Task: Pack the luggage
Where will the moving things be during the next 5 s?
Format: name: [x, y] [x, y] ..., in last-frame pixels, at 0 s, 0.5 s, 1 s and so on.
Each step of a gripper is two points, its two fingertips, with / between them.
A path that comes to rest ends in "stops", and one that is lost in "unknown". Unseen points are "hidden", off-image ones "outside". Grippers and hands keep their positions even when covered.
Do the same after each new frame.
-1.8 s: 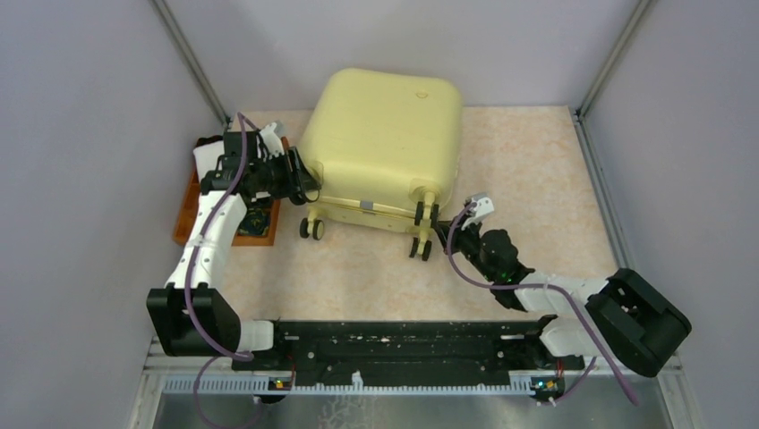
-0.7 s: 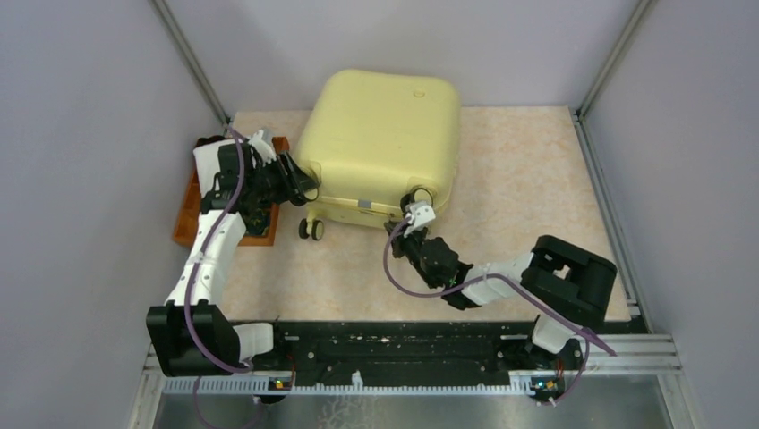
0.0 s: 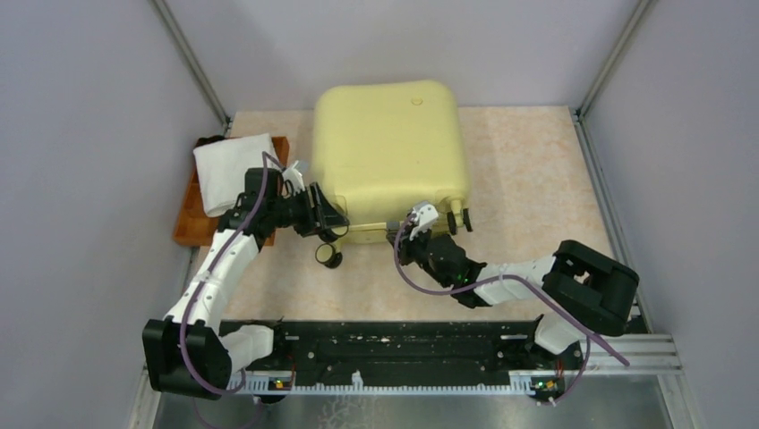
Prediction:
pale yellow wheeled suitcase: [390, 165] [399, 166] [406, 165] [413, 151] [416, 145] stops
robot's left gripper: [338, 226]/[349, 221] [352, 229]/[362, 223] [355, 232]/[366, 228] [375, 224]/[387, 239] [293, 128]/[316, 135] [305, 134]/[321, 141] [405, 184]/[390, 219] [430, 208]/[402, 232] [430, 207]/[416, 220] [433, 206]/[420, 220] [434, 204]/[423, 219]
robot's right gripper: [388, 233]/[388, 233] [350, 245]/[351, 244] [410, 232]/[425, 227] [457, 191]/[471, 191] [479, 180]/[495, 183] [447, 224]/[463, 221] [440, 235]/[454, 231] [439, 235]/[453, 230] [438, 239]/[451, 234] [430, 229]/[440, 224] [423, 223]/[431, 218]

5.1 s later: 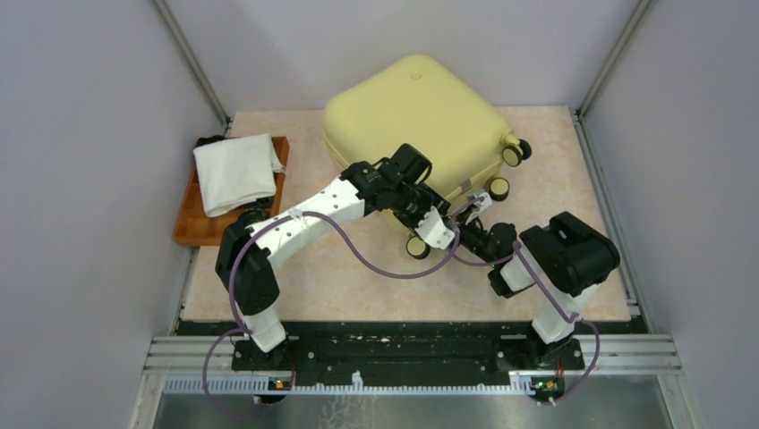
robot's left gripper: [435, 203]/[423, 218] [435, 199]/[426, 215] [440, 193]/[432, 211] [441, 193]/[434, 212] [441, 193]/[434, 212] [446, 186]/[442, 208] stops
robot's right gripper: [423, 224]/[432, 219] [427, 220]/[431, 217] [435, 214]/[436, 213] [433, 215]/[436, 214] [432, 216]/[432, 216] [424, 224]/[424, 224] [444, 220]/[459, 216] [438, 211]/[446, 206] [438, 209]/[442, 207] stops

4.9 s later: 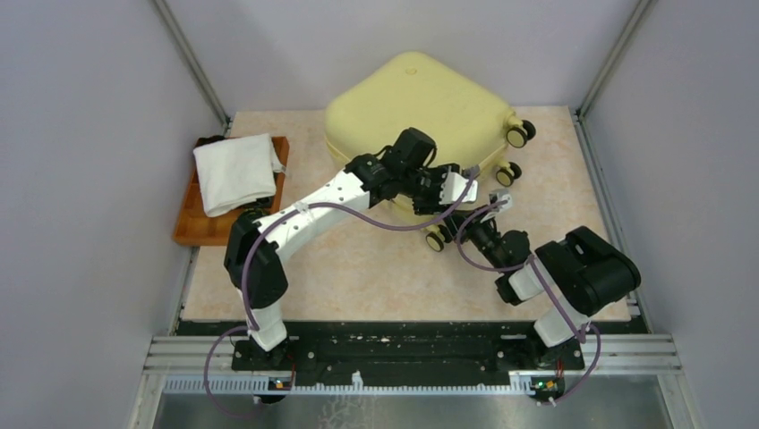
robot's left gripper: [447, 186]/[445, 208] [464, 181]/[464, 202] [467, 181]/[468, 202] [468, 182]/[469, 202] [468, 182]/[470, 202] [468, 181]/[470, 202] [469, 181]/[471, 201] [470, 183]/[473, 203] [478, 150]/[478, 150] [448, 156]/[449, 171] [424, 201]/[403, 233]
robot's right gripper: [440, 210]/[441, 209] [416, 235]/[416, 235] [445, 229]/[455, 226] [450, 221]/[463, 218] [444, 212]/[455, 209] [443, 213]/[444, 213] [441, 214]/[442, 214] [438, 220]/[438, 220] [419, 222]/[420, 222] [432, 239]/[444, 236] [442, 244]/[461, 241]

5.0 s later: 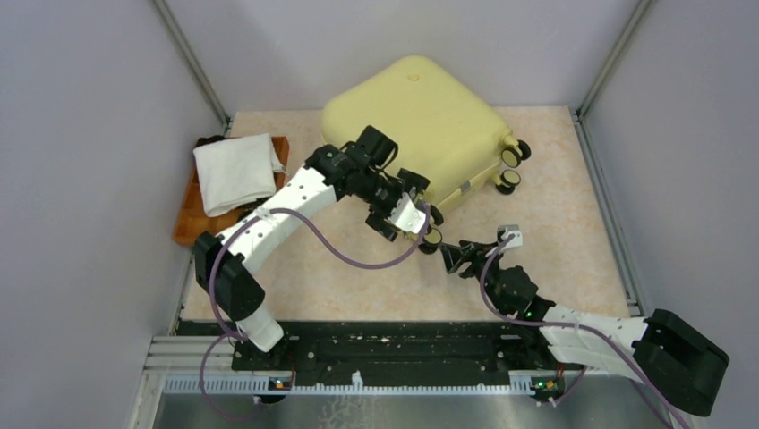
robot's left gripper: [421, 196]/[401, 229] [441, 209]/[428, 225] [455, 195]/[446, 212] [474, 181]/[469, 199] [482, 179]/[478, 198] [483, 178]/[479, 198] [483, 178]/[479, 197] [482, 179]/[479, 198] [487, 178]/[485, 197] [480, 179]/[478, 199] [424, 200]/[421, 221]
robot's right gripper: [442, 242]/[460, 240] [445, 239]/[466, 236] [475, 183]/[499, 183] [455, 224]/[478, 218] [440, 221]/[457, 214] [446, 212]/[453, 210] [446, 212]/[446, 212] [440, 214]/[440, 213] [423, 213]/[423, 213] [406, 223]/[414, 220] [442, 227]/[463, 223]

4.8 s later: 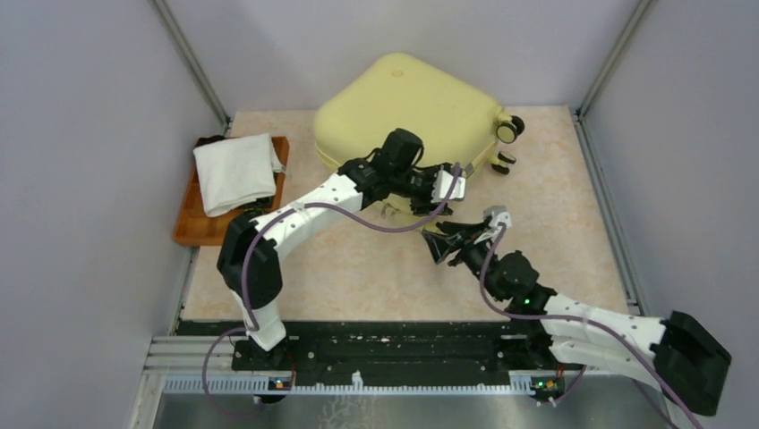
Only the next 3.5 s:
pale yellow wheeled suitcase: [410, 140] [392, 147] [374, 154] [379, 151] [386, 148] [389, 148] stops
robot's left gripper: [448, 189]/[445, 210] [390, 217]/[383, 250] [282, 146]/[303, 174] [266, 167]/[287, 179] [286, 135]/[308, 148] [295, 140]/[320, 152] [294, 194]/[316, 200] [290, 199]/[315, 207]
robot's right gripper: [424, 230]/[443, 222] [489, 160]/[512, 166] [461, 117]/[479, 121] [455, 122]/[470, 126] [466, 158]/[480, 161] [482, 173]/[512, 180] [516, 202]/[551, 209] [519, 205]/[553, 214]

